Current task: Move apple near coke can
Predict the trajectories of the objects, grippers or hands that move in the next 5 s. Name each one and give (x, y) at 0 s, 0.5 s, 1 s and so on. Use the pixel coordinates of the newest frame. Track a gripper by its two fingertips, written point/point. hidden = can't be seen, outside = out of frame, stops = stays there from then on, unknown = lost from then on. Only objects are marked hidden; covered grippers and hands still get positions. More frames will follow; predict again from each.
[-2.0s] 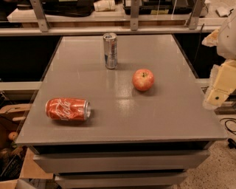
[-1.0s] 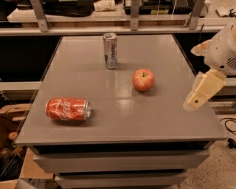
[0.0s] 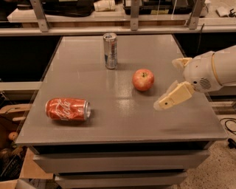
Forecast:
robot gripper: (156, 107)/(173, 62) (152, 106)/(169, 65) (150, 104)/(165, 64) (149, 101)/(161, 61) (145, 101)/(155, 60) (140, 101)/(149, 62) (136, 99)/(144, 66) (133, 90)/(138, 70) (133, 88)/(137, 69) stops

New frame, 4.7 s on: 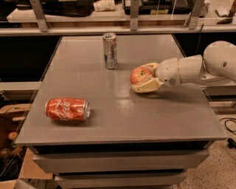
red apple: (141, 78) (139, 77) (138, 75) (136, 72) (132, 67) (129, 69) (119, 71) (105, 74) (93, 78) (83, 82) (82, 82)
robot gripper: (133, 88)/(137, 69) (132, 87)/(135, 68) (131, 86)/(133, 67) (131, 84)/(131, 63) (128, 80)/(126, 58) (124, 82)/(122, 60) (115, 85)/(111, 63) (103, 88)/(96, 67) (91, 92)/(83, 71) (83, 95)/(74, 74) (82, 95)/(73, 75)

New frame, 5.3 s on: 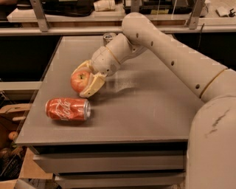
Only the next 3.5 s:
red apple: (82, 82) (81, 81) (80, 81) (80, 81) (80, 82) (81, 83) (84, 87) (85, 86)
robot gripper: (81, 95)/(72, 75) (81, 94)/(71, 75) (82, 94)/(70, 75) (83, 94)/(69, 76) (83, 95)/(69, 77) (87, 97)/(68, 75) (100, 102)/(67, 68) (105, 99)/(72, 63)

